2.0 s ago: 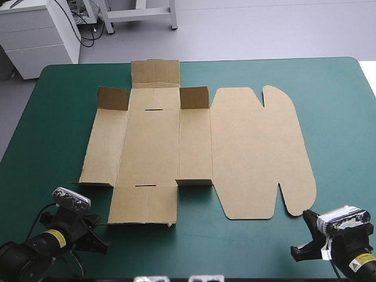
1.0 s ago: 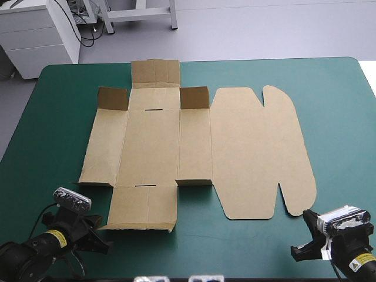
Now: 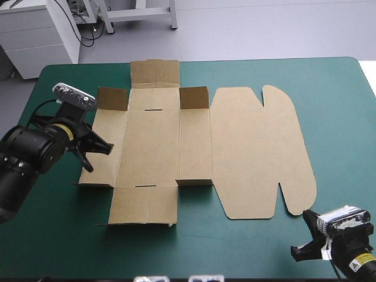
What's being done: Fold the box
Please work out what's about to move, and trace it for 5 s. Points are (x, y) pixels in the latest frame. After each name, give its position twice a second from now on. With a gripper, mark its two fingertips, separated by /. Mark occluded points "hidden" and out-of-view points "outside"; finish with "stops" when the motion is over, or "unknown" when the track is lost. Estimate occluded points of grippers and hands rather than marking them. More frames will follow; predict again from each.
brown cardboard box: (199, 147) (199, 147) (199, 147) (199, 147) (199, 147) (199, 147) (200, 146) (202, 145) (223, 152) (219, 163) (213, 161)
left gripper: (95, 129)/(113, 147) (87, 134)/(99, 148) (79, 139)/(85, 150) (75, 148)/(82, 152) (80, 159)/(99, 153) (98, 156)/(112, 149) (112, 152)/(116, 151) (120, 131)/(120, 135) (146, 98)/(146, 104) (171, 81)/(172, 86) (185, 77)/(186, 83)

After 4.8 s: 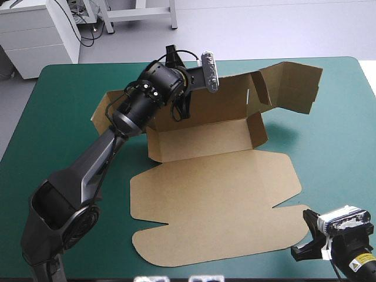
brown cardboard box: (212, 164) (215, 157) (217, 151) (216, 154) (216, 154) (213, 152) (209, 150) (206, 147) (208, 143) (209, 138) (210, 134)
left gripper: (183, 80)/(184, 85) (189, 74)/(189, 79) (193, 71)/(194, 76) (193, 77)/(194, 82) (195, 77)/(195, 82) (190, 75)/(191, 80) (186, 73)/(187, 78) (183, 72)/(183, 76) (184, 70)/(185, 75) (186, 69)/(186, 74) (187, 68)/(187, 73)
right gripper: (304, 213)/(291, 249) (304, 213)/(291, 249) (304, 213)/(291, 249) (304, 213)/(291, 249) (304, 212)/(291, 248) (304, 210)/(291, 246) (304, 207)/(291, 244) (304, 203)/(291, 239) (306, 181)/(292, 218) (309, 160)/(294, 196) (306, 129)/(290, 161)

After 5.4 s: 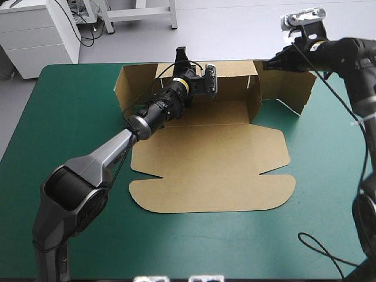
brown cardboard box: (210, 134) (210, 134) (210, 134) (210, 134) (210, 134) (210, 134) (210, 134) (210, 134) (210, 134) (210, 137) (211, 143)
left gripper: (186, 68)/(186, 73) (186, 68)/(186, 73) (186, 68)/(186, 73) (187, 68)/(187, 73) (187, 68)/(187, 73) (187, 68)/(187, 73) (187, 68)/(187, 73) (187, 68)/(187, 73) (187, 68)/(187, 73) (188, 73)/(188, 78) (189, 82)/(190, 87)
right gripper: (277, 55)/(263, 65) (271, 55)/(261, 58) (270, 79)/(261, 82) (272, 81)/(263, 84) (283, 93)/(273, 99) (300, 96)/(286, 112) (295, 65)/(279, 81) (281, 59)/(268, 69) (271, 87)/(262, 92) (282, 111)/(271, 120) (303, 132)/(287, 150)

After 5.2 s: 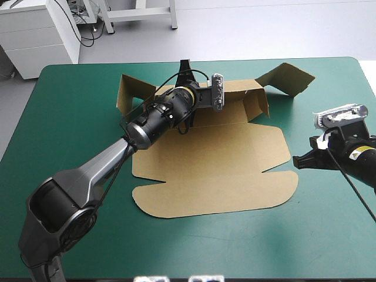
brown cardboard box: (211, 145) (209, 151) (199, 164) (200, 170) (201, 174) (200, 172) stops
left gripper: (190, 86)/(190, 90) (187, 90)/(188, 95) (171, 84)/(172, 90) (179, 93)/(180, 98) (185, 100)/(185, 105) (182, 99)/(183, 104) (180, 98)/(180, 103) stops
right gripper: (311, 140)/(293, 160) (314, 138)/(296, 158) (317, 131)/(297, 152) (318, 130)/(297, 151) (318, 129)/(298, 150) (318, 129)/(298, 150) (318, 129)/(298, 150) (294, 101)/(280, 115) (277, 67)/(266, 68) (268, 76)/(258, 75) (260, 94)/(251, 92)

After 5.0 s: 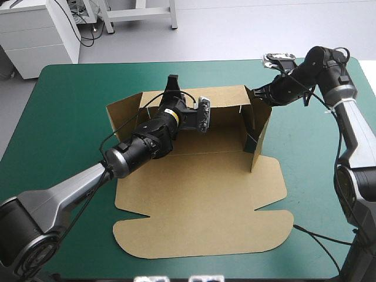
brown cardboard box: (199, 171) (197, 172) (197, 172) (197, 172) (197, 172) (197, 172) (198, 176) (207, 186) (208, 189) (208, 189) (216, 195)
left gripper: (177, 98)/(178, 103) (178, 98)/(178, 103) (178, 98)/(178, 103) (178, 98)/(179, 103) (178, 98)/(178, 103) (177, 99)/(178, 104) (180, 102)/(180, 110) (193, 113)/(192, 128) (190, 113)/(189, 148) (138, 94)/(140, 121) (108, 96)/(111, 112)
right gripper: (260, 93)/(251, 92) (255, 109)/(248, 111) (252, 127)/(250, 142) (243, 138)/(249, 157) (230, 136)/(238, 154) (231, 127)/(234, 147) (240, 122)/(235, 141) (238, 122)/(235, 142) (238, 122)/(234, 142) (238, 122)/(234, 142) (245, 126)/(242, 144)

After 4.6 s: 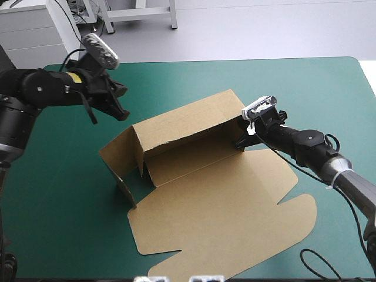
brown cardboard box: (208, 189) (218, 197) (228, 204) (236, 199) (233, 191) (226, 180) (225, 180) (223, 180) (223, 177) (244, 137) (239, 130)
left gripper: (126, 89)/(129, 115) (104, 97)/(106, 111) (82, 105)/(85, 108) (86, 105)/(89, 109) (89, 104)/(92, 108) (90, 104)/(93, 108) (91, 104)/(94, 108) (92, 104)/(95, 108) (93, 104)/(96, 108) (85, 102)/(88, 106) (106, 106)/(109, 110)
right gripper: (238, 122)/(234, 142) (247, 127)/(243, 144) (256, 131)/(252, 146) (265, 121)/(258, 130) (255, 106)/(248, 110) (254, 105)/(248, 109) (252, 109)/(245, 113) (249, 113)/(242, 116) (249, 115)/(242, 117) (288, 83)/(281, 87) (291, 78)/(284, 81)

